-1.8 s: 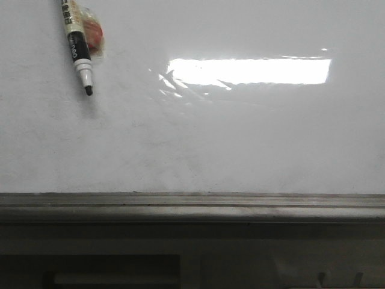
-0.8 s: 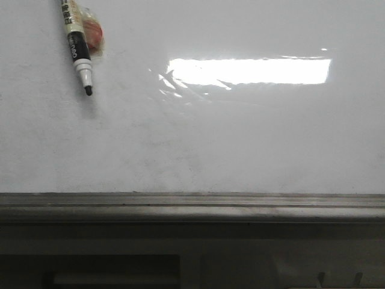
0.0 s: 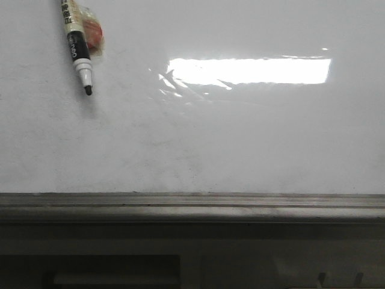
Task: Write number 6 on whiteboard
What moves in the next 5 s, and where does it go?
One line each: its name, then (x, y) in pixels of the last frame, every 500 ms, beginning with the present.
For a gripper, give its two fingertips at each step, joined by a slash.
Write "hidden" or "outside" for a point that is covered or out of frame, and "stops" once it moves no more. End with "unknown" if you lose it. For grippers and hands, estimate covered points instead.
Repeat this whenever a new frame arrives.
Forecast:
black whiteboard marker with taped red magnet: (79, 37) (79, 37) (79, 37) (79, 37) (79, 37) (79, 35) (132, 67) (186, 86) (199, 81) (220, 63) (274, 23)
left gripper: outside outside outside (46, 21)/(23, 55) (98, 32)/(64, 59) (92, 42)/(77, 51) (130, 106)/(118, 105) (175, 146)/(162, 140) (190, 137)/(175, 132) (191, 134)/(176, 129) outside
right gripper: outside outside outside outside outside outside outside (261, 0)/(271, 21) (224, 12)/(240, 43) (216, 23)/(236, 50) outside

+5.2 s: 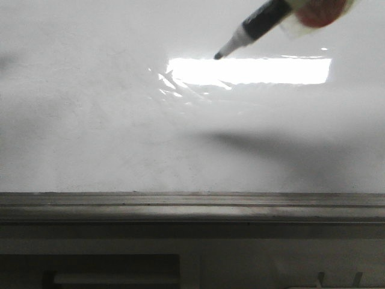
black whiteboard marker with taped red magnet: (295, 7) (298, 28) (302, 48) (291, 39) (283, 40) (238, 39) (224, 33) (231, 40) (230, 40) (228, 36) (201, 30)
left gripper: outside outside outside outside outside (18, 3)/(0, 6) (138, 39)/(108, 43) (203, 74)/(188, 70) (203, 77)/(188, 73) (221, 67)/(197, 69) (222, 69)/(199, 71)
right gripper: outside outside (328, 16)/(345, 31) (318, 5)/(332, 16) (322, 0)/(336, 13) outside outside outside outside outside outside

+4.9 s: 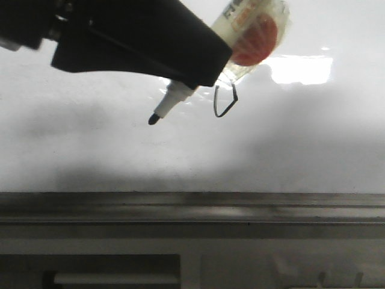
black whiteboard marker with taped red magnet: (230, 38) (86, 0) (90, 37) (118, 43) (115, 45) stops
left gripper: (222, 69)/(199, 71) outside (97, 58)/(83, 63) (126, 66)/(111, 69) (122, 24)/(64, 38) outside outside outside outside outside outside

